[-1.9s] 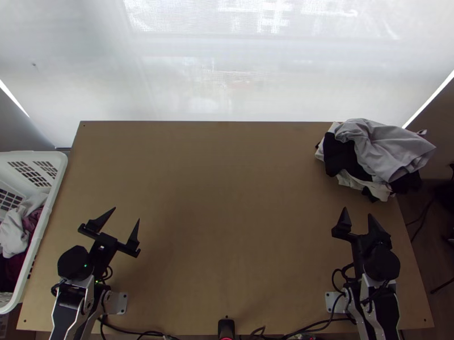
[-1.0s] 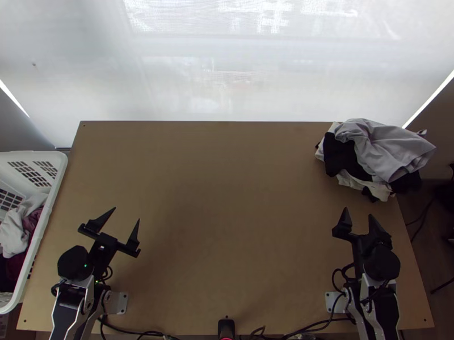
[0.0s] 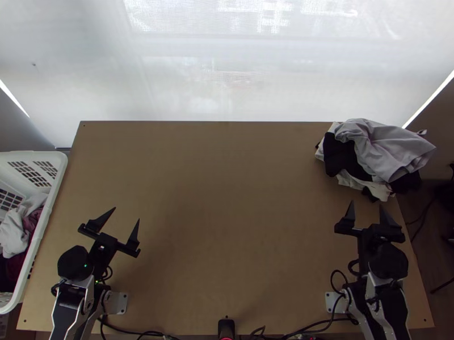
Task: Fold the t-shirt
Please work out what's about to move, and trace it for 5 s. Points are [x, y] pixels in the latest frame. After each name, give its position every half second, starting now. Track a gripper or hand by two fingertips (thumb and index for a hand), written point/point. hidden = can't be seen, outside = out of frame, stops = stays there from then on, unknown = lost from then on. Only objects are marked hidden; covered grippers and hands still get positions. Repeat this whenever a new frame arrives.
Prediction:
light grey t-shirt: [16, 226] [16, 226] [16, 226] [16, 226] [16, 226] [16, 226] [16, 226] [16, 225] [15, 219] [11, 203] [38, 148]
robot's left gripper: [119, 209]/[143, 222] [125, 211]/[148, 225] [100, 203]/[128, 211] [37, 178]/[72, 173] outside/[9, 157] outside outside/[10, 198] [4, 226]/[18, 211] outside outside outside
robot's right gripper: [350, 199]/[380, 204] [340, 184]/[373, 184] [317, 175]/[348, 168] [310, 178]/[340, 171] [318, 176]/[350, 169] [324, 179]/[356, 172] [331, 186]/[363, 180] [334, 190]/[366, 182] [334, 191]/[365, 183] [334, 194]/[366, 187] [333, 198]/[365, 190]

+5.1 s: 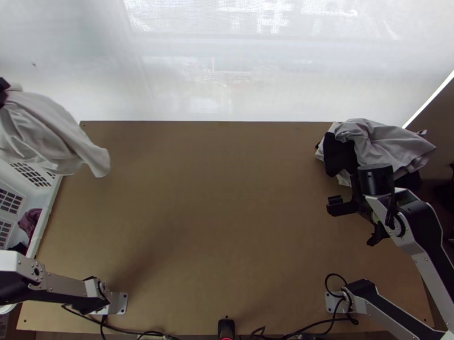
light grey t-shirt: [45, 135] [159, 164] [216, 192] [223, 203] [223, 203] [223, 203] [223, 203] [223, 203] [221, 181] [220, 159] [238, 163]
robot's left gripper: [8, 95]/[8, 95] [163, 126]/[163, 126] [227, 179]/[243, 190] [218, 178]/[239, 196] [145, 157]/[170, 164] [118, 177]/[143, 178] [117, 190]/[142, 191] [119, 193]/[144, 194] stops
robot's right gripper: [334, 198]/[366, 191] [340, 197]/[372, 192] [343, 199]/[376, 193] [325, 189]/[355, 181] [268, 181]/[292, 166] [213, 185]/[231, 169] [202, 194]/[218, 178] [209, 180]/[211, 178] [209, 146]/[209, 145] [213, 92]/[213, 91] [260, 58]/[260, 58]

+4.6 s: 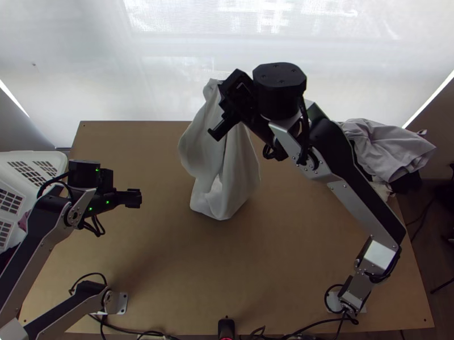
light grey t-shirt: [220, 155] [243, 165] [266, 175] [276, 179] [276, 179] [277, 180] [267, 167] [250, 146] [228, 137] [203, 151] [214, 167]
robot's left gripper: [116, 195]/[142, 196] [119, 195]/[145, 198] [139, 192]/[163, 199] [170, 183]/[191, 190] [193, 184]/[213, 193] [211, 191]/[211, 191] [196, 165]/[196, 165] [137, 109]/[137, 109] [81, 78]/[81, 78] [7, 62]/[7, 62] [78, 83]/[78, 83]
robot's right gripper: [216, 82]/[216, 82] [279, 57]/[280, 57] [332, 104]/[333, 104] [338, 131]/[338, 131] [338, 135]/[338, 134] [337, 136]/[338, 136] [340, 127]/[340, 127] [338, 97]/[338, 97] [347, 79]/[348, 78] [378, 70]/[379, 70] [327, 92]/[327, 92]

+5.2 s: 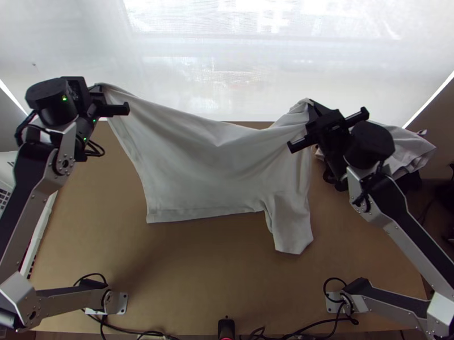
light grey t-shirt: [220, 170] [226, 169] [226, 173] [227, 176] [227, 176] [227, 176] [227, 176] [227, 176] [227, 175] [226, 175] [227, 167]
robot's left gripper: [102, 87]/[102, 87] [133, 93]/[133, 93] [141, 114]/[163, 116] [137, 152]/[160, 155] [133, 203]/[156, 207] [141, 210]/[161, 213] [149, 213]/[161, 215] [155, 212]/[155, 212] [153, 210]/[153, 210] [152, 212]/[152, 212] [147, 202]/[147, 202]
robot's right gripper: [307, 98]/[308, 98] [293, 110]/[294, 110] [280, 124]/[303, 114] [289, 134]/[314, 122] [298, 153]/[325, 139] [299, 163]/[327, 148] [301, 165]/[329, 151] [288, 199]/[309, 179] [286, 255]/[299, 231] [280, 250]/[290, 230] [288, 217]/[289, 217]

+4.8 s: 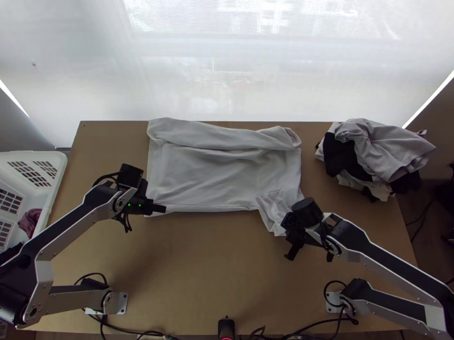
light grey t-shirt: [226, 174] [227, 157] [228, 140] [228, 134] [228, 145] [227, 156] [227, 175] [221, 191] [216, 191] [214, 185] [212, 179]
human hand on the right: outside outside outside outside outside outside outside outside [278, 339]/[283, 333] [270, 336]/[280, 325] [264, 332]/[278, 316]
robot's left gripper: [150, 209]/[150, 209] [141, 183]/[141, 183] [111, 141]/[111, 141] [54, 95]/[54, 95] outside outside [48, 115]/[48, 115] [115, 135]/[115, 135] [133, 127]/[133, 127] [139, 118]/[139, 118] [145, 117]/[145, 117]
robot's right gripper: [285, 231]/[286, 228] [296, 186]/[296, 186] [328, 128]/[328, 128] [386, 76]/[387, 76] outside outside outside [332, 94]/[332, 94] [292, 90]/[293, 90] [286, 86]/[287, 85] [283, 84]/[283, 83]

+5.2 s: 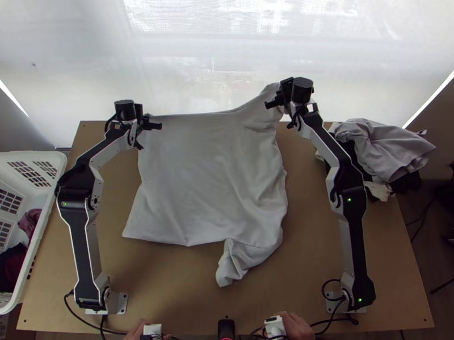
light grey t-shirt: [211, 176] [211, 181] [211, 185] [211, 190] [211, 194] stops
robot's left gripper: [145, 116]/[145, 116] [143, 118]/[143, 118] [141, 126]/[141, 126] [136, 134]/[136, 134] [136, 147]/[136, 147] [136, 154]/[136, 154] [138, 161]/[138, 161] [134, 174]/[151, 175] [122, 211]/[141, 211] [120, 230]/[132, 231] [127, 227]/[127, 227]
robot's right gripper: [281, 83]/[282, 83] [279, 91]/[280, 91] [281, 103]/[281, 103] [277, 119]/[278, 119] [278, 143]/[278, 143] [282, 157]/[283, 157] [282, 171]/[282, 170] [274, 181]/[296, 168] [285, 180]/[310, 168] [288, 183]/[313, 171] [275, 234]/[292, 213]

